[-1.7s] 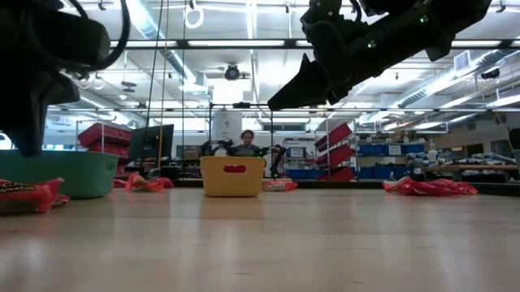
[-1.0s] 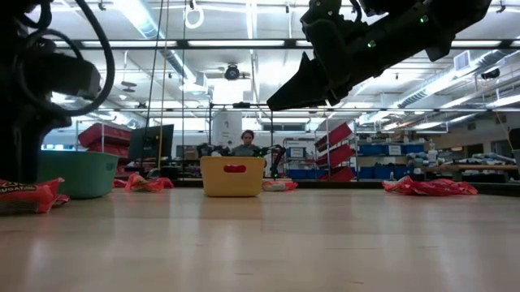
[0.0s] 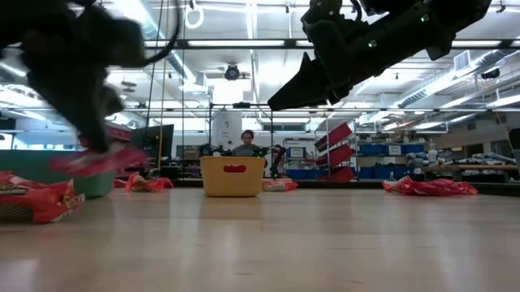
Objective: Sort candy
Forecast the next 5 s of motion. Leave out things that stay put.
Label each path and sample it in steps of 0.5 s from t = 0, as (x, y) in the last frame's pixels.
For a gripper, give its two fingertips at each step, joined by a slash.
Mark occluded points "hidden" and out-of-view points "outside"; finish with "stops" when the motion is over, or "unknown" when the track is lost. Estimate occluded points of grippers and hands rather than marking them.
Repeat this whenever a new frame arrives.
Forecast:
pink candy packet: (99, 161) (189, 140) (234, 151) hidden hidden hidden hidden hidden hidden hidden hidden
robot's left gripper: (110, 150)/(109, 150) (219, 121)/(219, 121) (233, 152)/(233, 152) (232, 157)/(236, 154) (216, 107)/(216, 106) outside outside outside outside outside outside
robot's right gripper: (271, 105)/(273, 106) (292, 83)/(293, 84) (293, 84)/(294, 85) (295, 87)/(296, 88) (282, 95)/(282, 95) (261, 99)/(261, 99) (260, 97)/(261, 97) stops

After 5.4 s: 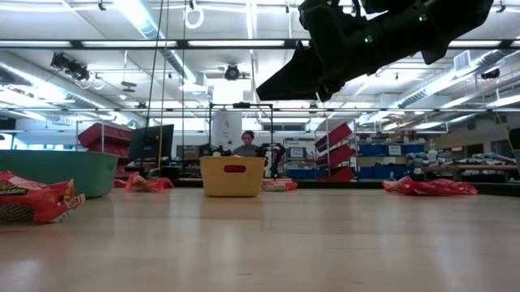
crimson candy packet: hidden hidden hidden (111, 84) (180, 102) (225, 133) (225, 149) (210, 162) (179, 182) (166, 187) (166, 187)
robot's left gripper: outside outside outside outside (215, 95)/(215, 95) (230, 135)/(230, 135) (229, 152)/(229, 152) (236, 143)/(239, 140) (236, 119)/(236, 119) (176, 143)/(176, 142) (178, 175)/(176, 177)
robot's right gripper: (259, 94)/(262, 97) (260, 95)/(262, 97) (260, 95)/(262, 97) (272, 79)/(274, 80) (290, 98)/(293, 98) (305, 117)/(307, 117) (303, 116)/(305, 117) (295, 116)/(300, 118) (280, 114)/(285, 117) stops

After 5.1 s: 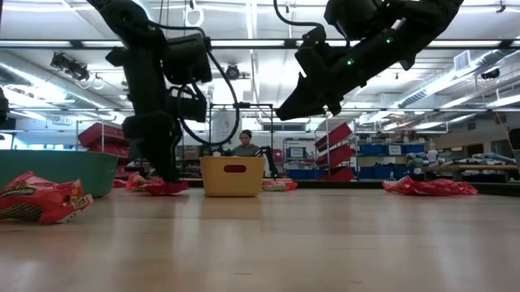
crimson candy packet: (166, 187) (168, 188) (175, 135) (223, 136) (235, 148) (242, 155) stops
robot's left gripper: (174, 181)/(171, 183) (177, 193)/(175, 196) (188, 134)/(188, 134) (240, 134)/(240, 134) (242, 159)/(242, 159) (246, 156)/(246, 156) (241, 138)/(240, 137) (192, 129)/(192, 129) (146, 138)/(146, 138) (137, 144)/(138, 144) (139, 167)/(142, 174)
robot's right gripper: (278, 116)/(281, 118) (279, 118)/(282, 120) (280, 119)/(281, 119) (279, 117)/(280, 118) (280, 118)/(281, 119) (279, 118)/(282, 120) (277, 117)/(286, 121) (278, 114)/(278, 115) (261, 80)/(262, 82) (264, 84)/(266, 87) (268, 91)/(270, 94)

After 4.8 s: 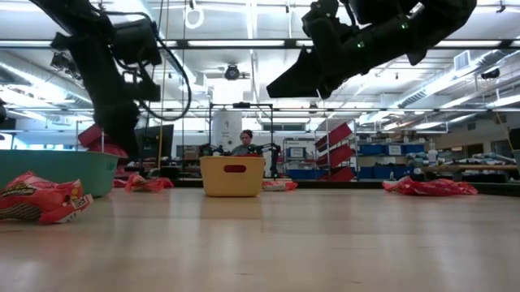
red and white candy packet: (144, 183) (150, 183) (174, 183) (172, 183) (171, 183) (172, 176) (177, 146) (152, 102) (105, 111) (104, 146) hidden
green basket: (49, 174) (54, 155) (76, 173) (76, 174) (76, 174) (83, 172) (89, 172) stops
robot's left gripper: (136, 156)/(137, 160) (135, 181)/(138, 190) (158, 175)/(158, 176) (178, 161)/(178, 162) (178, 164)/(172, 169) (170, 192)/(162, 198) (196, 147)/(196, 148) (172, 92)/(173, 91) (101, 129)/(101, 129) (118, 164)/(121, 163) (127, 128)/(138, 127)

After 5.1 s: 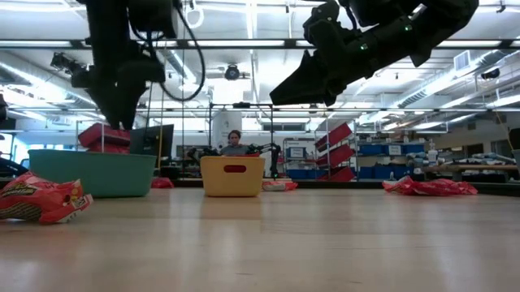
red candy packet: hidden hidden hidden hidden (136, 124) (91, 129) hidden hidden hidden hidden hidden
robot's left gripper: (118, 130)/(129, 131) (99, 159)/(113, 161) (90, 183)/(104, 186) (109, 186)/(115, 187) (134, 131)/(135, 130) (86, 138)/(87, 138) (64, 166)/(65, 166) (100, 154)/(100, 153) (135, 107)/(134, 106) (102, 175)/(70, 165) (75, 198)/(2, 187)

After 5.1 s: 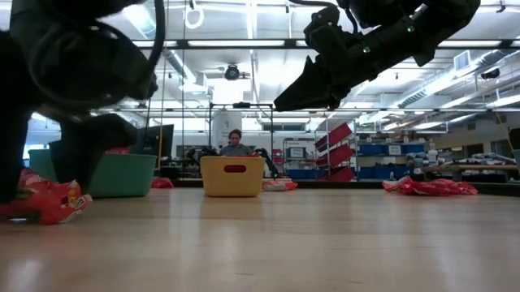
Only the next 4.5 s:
red wafer packet: (41, 200) (64, 198) (72, 197) (72, 197) (74, 194) (124, 130) hidden hidden hidden hidden
robot's left gripper: (72, 209)/outside (83, 184)/(74, 184) (120, 130)/(117, 128) (110, 166)/(57, 163) (121, 206)/(59, 218) (143, 136)/(140, 137) (120, 129)/(120, 130) (98, 165)/(99, 166) (121, 145)/(120, 143) (64, 94)/(55, 82)

